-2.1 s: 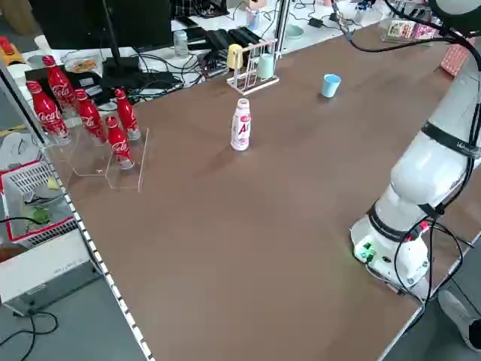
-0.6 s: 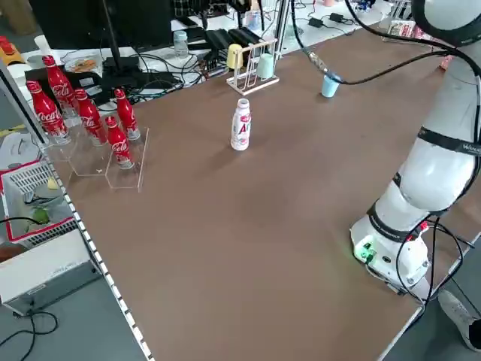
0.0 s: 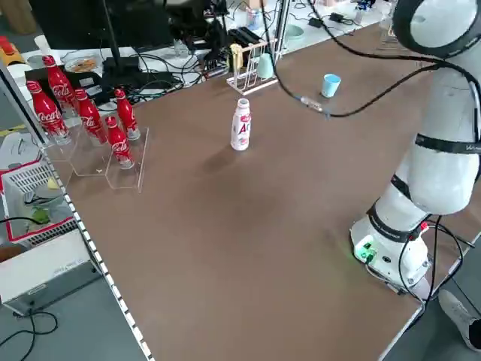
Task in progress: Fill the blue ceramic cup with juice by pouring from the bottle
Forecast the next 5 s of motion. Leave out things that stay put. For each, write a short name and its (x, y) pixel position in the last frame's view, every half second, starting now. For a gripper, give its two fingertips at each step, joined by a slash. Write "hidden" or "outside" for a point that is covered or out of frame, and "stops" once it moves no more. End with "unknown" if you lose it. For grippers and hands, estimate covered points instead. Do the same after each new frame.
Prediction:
white and pink juice bottle: (241, 125) (241, 125) (241, 125) (241, 125) (241, 125) (241, 125) (242, 125) (243, 125) (252, 114) (260, 102) (269, 92)
left gripper: (213, 54)/(231, 58) (209, 79)/(227, 95) (217, 108)/(233, 125) (223, 117)/(240, 134) (229, 122)/(246, 138) (235, 121)/(252, 136) (239, 121)/(255, 133) (240, 123)/(256, 132) (249, 111)/(263, 119) (257, 99)/(270, 107) (266, 89)/(279, 96)
right gripper: outside outside (353, 27)/(368, 35) (342, 41)/(357, 50) (336, 52)/(350, 61) (335, 58)/(349, 67) (334, 61)/(348, 70) (333, 62)/(347, 71) (332, 64)/(346, 73) (331, 66)/(345, 75) (330, 69)/(345, 78)

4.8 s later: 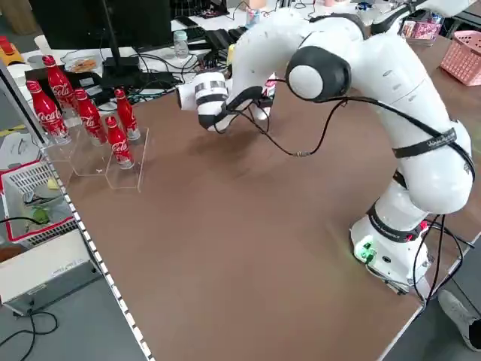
white and pink juice bottle: (265, 96) (277, 87) (289, 78) (300, 71) (307, 73) (311, 75) stops
left gripper: (262, 92)/(274, 100) (274, 83)/(287, 90) (286, 74)/(299, 81) (297, 67)/(310, 74) (304, 70)/(316, 76) (307, 71)/(319, 78) stops
right gripper: (331, 68)/(345, 77) (330, 71)/(344, 81) (329, 74)/(343, 85) (328, 77)/(342, 89) (326, 80)/(340, 91) stops

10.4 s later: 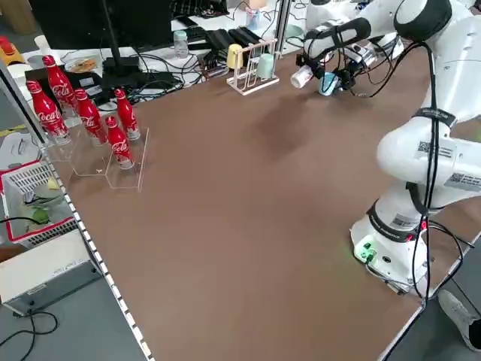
white and pink juice bottle: (312, 68) (301, 67) (290, 66) (278, 72) (266, 88) (256, 110) (255, 117) (256, 120) (256, 122) stops
left gripper: (309, 65)/(320, 75) (298, 64)/(310, 73) (286, 63)/(299, 71) (274, 69)/(288, 77) (261, 87)/(274, 94) (253, 110)/(266, 118) (252, 118)/(265, 126) (253, 121)/(266, 129) (253, 123)/(266, 132) (250, 119)/(265, 131) (246, 116)/(263, 130)
right gripper: (322, 80)/(335, 91) (327, 70)/(340, 81) (332, 60)/(344, 70) (338, 48)/(350, 58) (345, 33)/(358, 42) (354, 19)/(369, 25) (358, 14)/(372, 19) (359, 12)/(374, 16) (361, 9)/(375, 12) (360, 8)/(374, 10) (359, 6)/(372, 8)

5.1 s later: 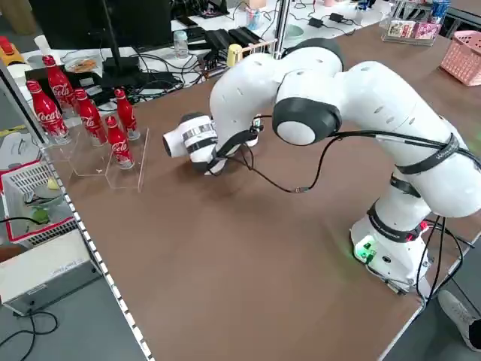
left gripper: (246, 115)/(263, 129) (236, 115)/(253, 131) (230, 108)/(247, 125) (240, 77)/(258, 89) (251, 46)/(269, 54) (257, 27)/(275, 32) outside outside outside outside outside

